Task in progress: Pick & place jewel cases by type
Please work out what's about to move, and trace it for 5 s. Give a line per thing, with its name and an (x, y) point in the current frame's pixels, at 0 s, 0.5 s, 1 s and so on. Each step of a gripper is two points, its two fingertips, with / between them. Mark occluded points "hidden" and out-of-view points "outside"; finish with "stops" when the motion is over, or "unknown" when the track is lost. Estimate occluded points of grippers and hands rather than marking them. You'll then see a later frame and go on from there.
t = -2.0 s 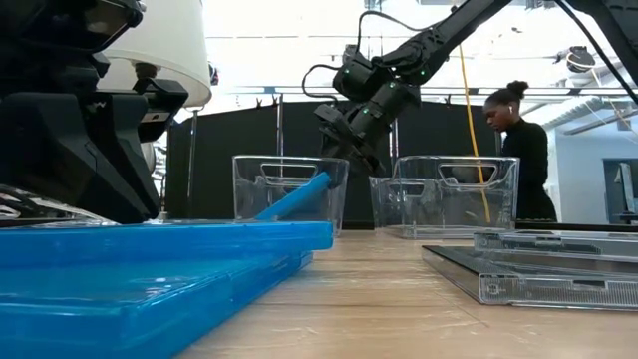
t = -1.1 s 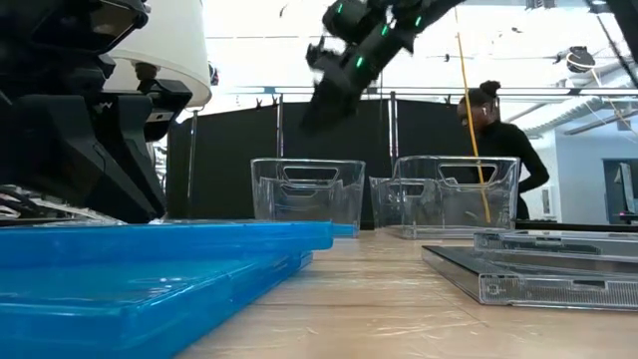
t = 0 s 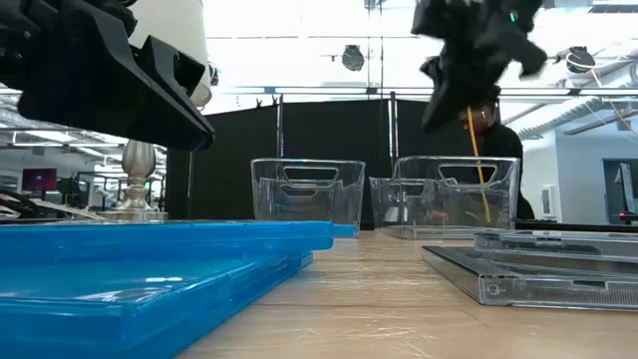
left gripper: (202, 148)/(213, 140) (214, 179)/(227, 173) (193, 202)/(207, 196) (184, 211)/(198, 205) (184, 211)/(198, 205) (184, 211)/(198, 205) (187, 209)/(201, 202) (187, 209)/(201, 202) (190, 206)/(204, 199) (201, 190)/(217, 183) (289, 112)/(301, 104)
right gripper: (423, 128)/(429, 132) (337, 115)/(344, 119) (316, 139)/(326, 141) (310, 155)/(320, 156) (311, 164)/(320, 166) (309, 174)/(316, 175) (299, 174)/(305, 175) (293, 178)/(299, 179) (303, 160)/(309, 162) (353, 61)/(359, 65) outside

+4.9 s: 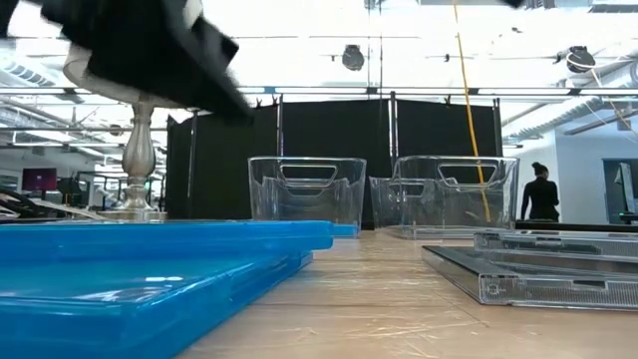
left gripper: (242, 122)/(253, 117) (478, 72)/(493, 53) (535, 170)/(548, 158) (518, 186)/(530, 174) (497, 204)/(509, 194) (473, 229)/(484, 220) (488, 231)/(499, 220) (509, 245)/(522, 234) (523, 254)/(535, 243) (536, 261)/(548, 249) (554, 257)/(567, 246)

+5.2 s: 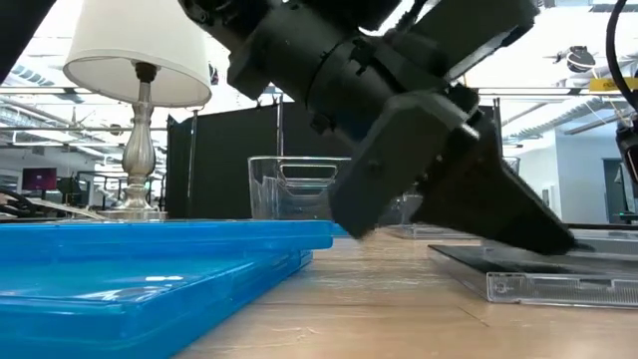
clear CD jewel case: (582, 244) (586, 235) (588, 220) (570, 195) (538, 131) (494, 47) (472, 76) (454, 134) (450, 167) (448, 193) (447, 220)
clear CD jewel case with black tray: (559, 271) (561, 271) (560, 271) (543, 267) (513, 261) stops
left gripper: (563, 254)/(576, 244) (571, 263)/(583, 252) (567, 259)/(579, 248) (506, 144)/(521, 131) (433, 196)/(454, 183) (367, 230)/(394, 214) (290, 161)/(316, 148) (210, 67)/(232, 58) (194, 65)/(213, 57) (194, 87)/(211, 79) (194, 109)/(208, 101)
right gripper: outside outside (630, 204)/(635, 231) (601, 184)/(605, 206) (579, 134)/(587, 153) (536, 46)/(547, 61) (506, 59)/(512, 65) (480, 99)/(479, 95) (462, 121)/(464, 116) (446, 138)/(453, 136) (430, 156)/(443, 156)

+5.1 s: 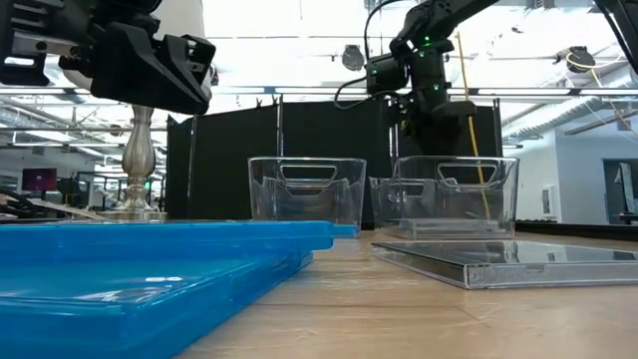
blue Blu-ray case: (155, 239) (155, 239) (155, 239) (155, 239) (155, 239) (155, 239) (156, 239) (156, 239) (160, 238) (172, 238) (180, 237)
left gripper: (194, 114)/(207, 106) (195, 114)/(208, 106) (216, 109)/(225, 101) (208, 120)/(220, 114) (140, 146)/(155, 139) (72, 172)/(90, 165) (24, 197)/(44, 190) (54, 216)/(74, 211) (92, 227)/(110, 223) (132, 226)/(147, 221) (163, 223)/(175, 217)
right gripper: (427, 160)/(441, 160) (425, 135)/(435, 133) (407, 24)/(412, 30) (424, 68)/(454, 88) (396, 76)/(425, 93) (368, 85)/(397, 98) (345, 100)/(369, 112) (340, 140)/(345, 166) (336, 178)/(333, 208) (330, 197)/(338, 223) (334, 203)/(345, 231)

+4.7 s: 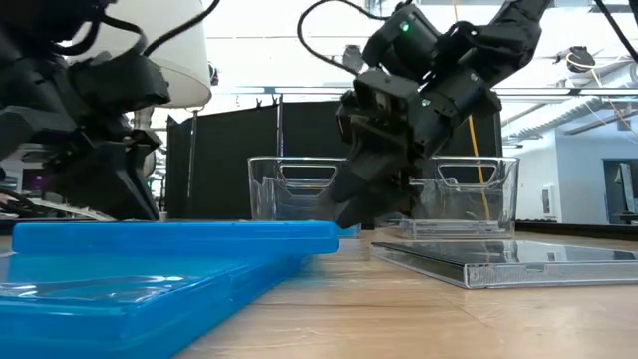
blue Blu-ray case: (176, 237) (182, 237) (211, 237) (230, 239) (230, 239) (245, 238) (283, 226) (291, 200) (301, 41) (320, 29) (320, 87)
blue Blu-ray case: (115, 288) (115, 288) (111, 288) (111, 288) (111, 288) (112, 288) (117, 285) (120, 283) (106, 278) stops
left gripper: (146, 225)/(159, 220) (174, 221)/(185, 215) (191, 225)/(204, 221) (171, 143)/(184, 136) (63, 195)/(83, 188) (73, 241)/(95, 236) (133, 254)/(153, 249) (129, 254)/(149, 247) (55, 253)/(84, 247) (39, 252)/(73, 247) (63, 255)/(93, 249)
right gripper: (326, 201)/(339, 226) (339, 204)/(349, 234) (342, 208)/(359, 235) (354, 212)/(367, 237) (361, 211)/(374, 238) (371, 209)/(382, 235) (382, 196)/(392, 219) (370, 165)/(382, 183) (366, 33)/(382, 57) (366, 16)/(378, 34) (353, 67)/(364, 74)

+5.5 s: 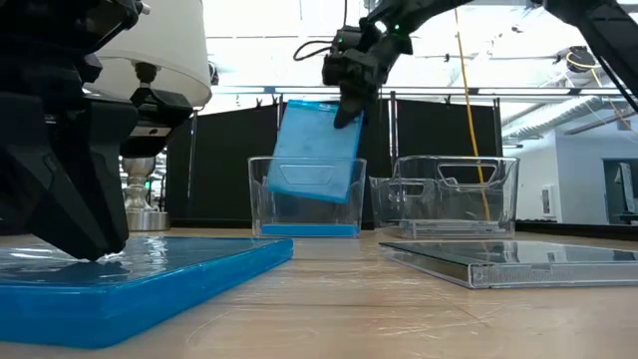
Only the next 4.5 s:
blue Blu-ray case: (315, 152) (312, 153) (309, 178) (309, 182) (305, 181) (303, 179) (304, 179) (304, 181) (303, 197) (304, 217)
right gripper: (338, 126)/(349, 124) (336, 127)/(347, 125) (331, 152)/(341, 150) (334, 159)/(342, 157) (325, 162)/(333, 159) (315, 160)/(323, 157) (313, 160)/(320, 157) (309, 160)/(317, 157) (305, 160)/(305, 154) (306, 140)/(300, 132)

